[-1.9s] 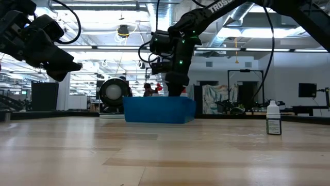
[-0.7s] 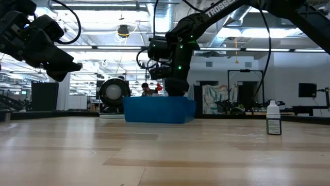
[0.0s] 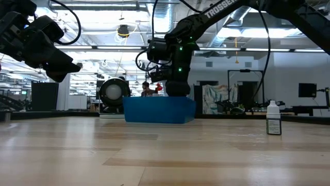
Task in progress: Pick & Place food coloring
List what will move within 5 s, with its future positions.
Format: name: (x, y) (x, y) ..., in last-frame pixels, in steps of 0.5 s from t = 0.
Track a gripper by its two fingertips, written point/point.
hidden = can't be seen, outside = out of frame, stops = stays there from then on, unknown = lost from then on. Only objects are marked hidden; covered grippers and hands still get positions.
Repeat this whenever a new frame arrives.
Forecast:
robot's left gripper: (80, 68)/(73, 60) (80, 68)/(73, 60) (80, 68)/(73, 60) (78, 67)/(70, 59) (77, 67)/(68, 59) (78, 65)/(68, 57) stops
robot's right gripper: (172, 113)/(172, 112) (176, 112)/(176, 109) (176, 96)/(175, 94) (183, 72)/(182, 73) (184, 58)/(182, 60) (180, 57)/(179, 59) (181, 71)/(179, 74) (195, 68)/(193, 71) (234, 65)/(230, 69) (275, 85)/(267, 88) (279, 105)/(269, 106)

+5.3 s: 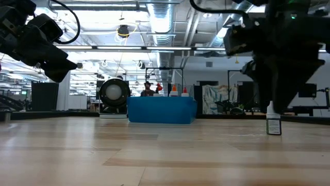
green food coloring bottle with white cap: (274, 118) (274, 118) (273, 118) (273, 118) (272, 118) (272, 118) (253, 98) (226, 73) (208, 60) (190, 48) (181, 53)
robot's right gripper: (273, 111)/(261, 111) (278, 129)/(266, 126) (279, 129)/(269, 126) (279, 129)/(270, 126) (277, 128)/(269, 126) (276, 128)/(271, 126) (266, 119)/(262, 119) (220, 77)/(218, 78) (196, 55)/(195, 57) (191, 53)/(191, 55) (182, 53)/(182, 55)

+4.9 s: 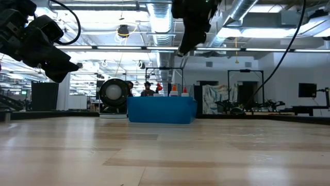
green food coloring bottle with white cap: (183, 49) (172, 72) hidden hidden hidden hidden hidden hidden hidden hidden hidden
robot's right gripper: (182, 52)/(182, 54) (173, 76)/(173, 76) (172, 101)/(173, 101) (177, 107)/(177, 106) (185, 115)/(185, 114) (185, 115)/(185, 114) (187, 105)/(187, 104) (191, 67)/(192, 69) (196, 70)/(201, 71) (197, 86)/(205, 86) (193, 96)/(202, 97)

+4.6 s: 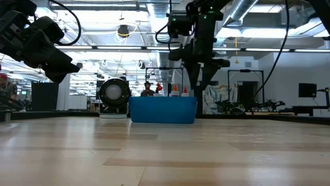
blue plastic bin: (163, 110) (163, 110) (164, 110) (167, 110) (170, 110) (175, 110) (176, 110) stops
robot's left gripper: (79, 69)/(72, 62) (78, 69)/(71, 61) (78, 69)/(71, 61) (78, 69)/(71, 61) (78, 69)/(71, 61) (78, 69)/(71, 61) (78, 69)/(71, 61) (78, 69)/(71, 61) (79, 67)/(72, 58) (81, 63)/(73, 54) (82, 60)/(74, 51)
robot's right gripper: (194, 88)/(203, 89) (194, 99)/(203, 100) (193, 100)/(200, 101) (195, 104)/(202, 105) (197, 105)/(204, 105) (202, 105)/(208, 104) (203, 105)/(208, 104) (206, 62)/(211, 63) (224, 23)/(226, 25) (230, 22)/(230, 22) (228, 33)/(228, 33)

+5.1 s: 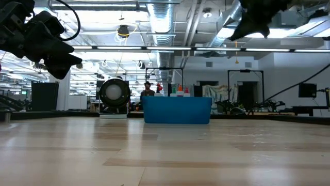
robot's left gripper: (82, 60)/(74, 50) (83, 51)/(75, 42) (83, 48)/(75, 38) (84, 47)/(75, 37) (85, 41)/(76, 32) (85, 37)/(76, 30) (83, 23)/(72, 15) (82, 28)/(72, 20) (82, 30)/(72, 22) (76, 63)/(64, 58) (77, 67)/(67, 63)
robot's right gripper: (230, 38)/(230, 38) (241, 46)/(241, 46) (258, 34)/(258, 34) (264, 33)/(264, 33) (256, 45)/(256, 45) stops

